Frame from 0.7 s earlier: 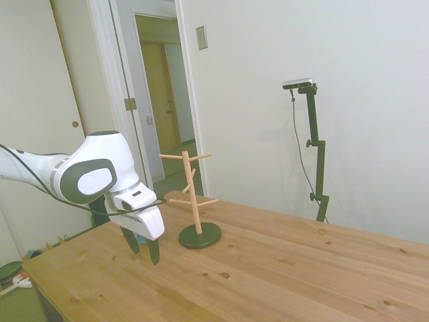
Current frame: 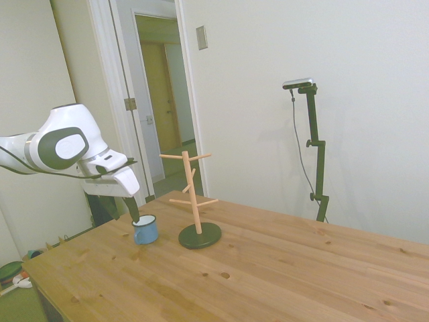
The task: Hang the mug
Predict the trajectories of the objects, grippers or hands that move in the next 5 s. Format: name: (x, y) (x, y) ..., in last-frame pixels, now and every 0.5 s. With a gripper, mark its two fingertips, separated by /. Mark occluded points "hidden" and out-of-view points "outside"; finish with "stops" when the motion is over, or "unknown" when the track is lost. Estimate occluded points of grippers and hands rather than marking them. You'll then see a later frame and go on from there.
blue mug: (145, 229) (145, 229) (145, 229) (145, 229) (145, 229) (145, 229) (145, 229) (145, 229) (144, 228) (144, 226) (144, 200)
robot gripper: (117, 219)/(137, 223) (117, 222)/(136, 222) (117, 225)/(136, 221) (120, 220)/(138, 216) (124, 224)/(142, 221) (126, 229)/(144, 225) (129, 231)/(144, 228) (132, 232)/(143, 229) (132, 230)/(140, 227) (133, 227)/(137, 226) (133, 203)/(135, 201)

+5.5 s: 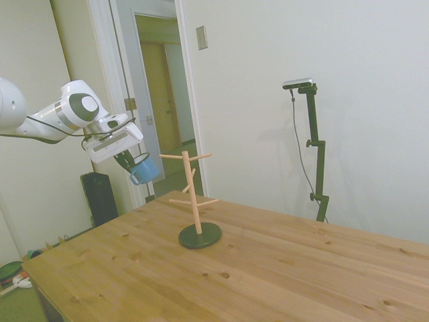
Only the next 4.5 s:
blue mug: (143, 168) (146, 156) (154, 146) (159, 147) (169, 147) (177, 147) (183, 152) (183, 159) (179, 167) (172, 176)
robot gripper: (132, 172)/(135, 170) (135, 160)/(137, 158) (143, 153)/(146, 151) (148, 154)/(151, 152) (158, 155)/(161, 153) (166, 155)/(169, 153) (171, 156)/(174, 154) (170, 156)/(179, 150) (163, 154)/(178, 145) (154, 152)/(174, 139)

